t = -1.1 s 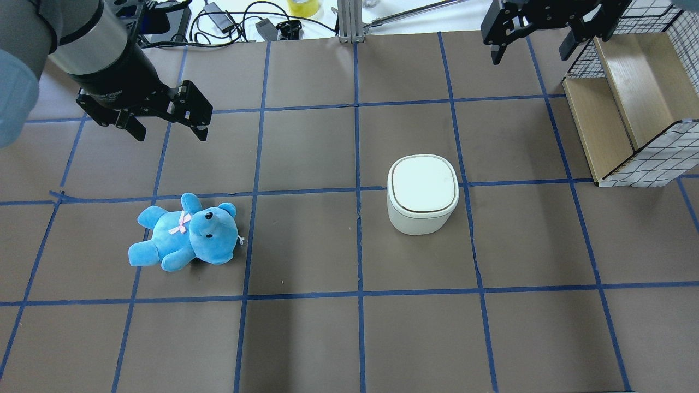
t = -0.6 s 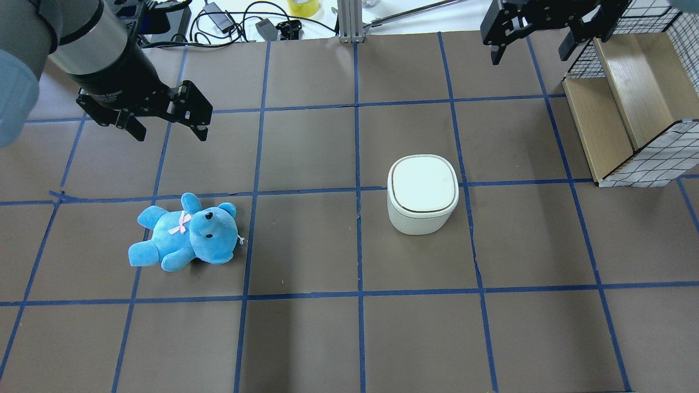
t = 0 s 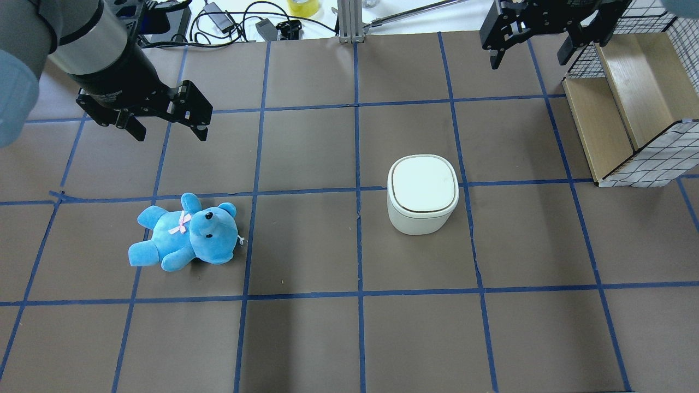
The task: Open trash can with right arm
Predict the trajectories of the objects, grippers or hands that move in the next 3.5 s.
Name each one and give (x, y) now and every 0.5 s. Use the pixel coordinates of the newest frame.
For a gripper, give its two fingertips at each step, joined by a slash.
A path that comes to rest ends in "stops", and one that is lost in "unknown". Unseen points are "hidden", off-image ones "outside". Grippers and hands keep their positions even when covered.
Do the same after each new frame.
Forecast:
white trash can lid: (423, 183) (423, 183) (423, 183) (423, 183) (423, 184) (420, 182) (412, 173) (412, 172)
robot's right gripper: (496, 64)/(559, 61) (496, 66)/(558, 63) (459, 115)/(490, 112) (437, 172)/(437, 172) (444, 189)/(444, 189) (444, 190)/(444, 190) (439, 154)/(466, 149) (463, 93)/(521, 85)

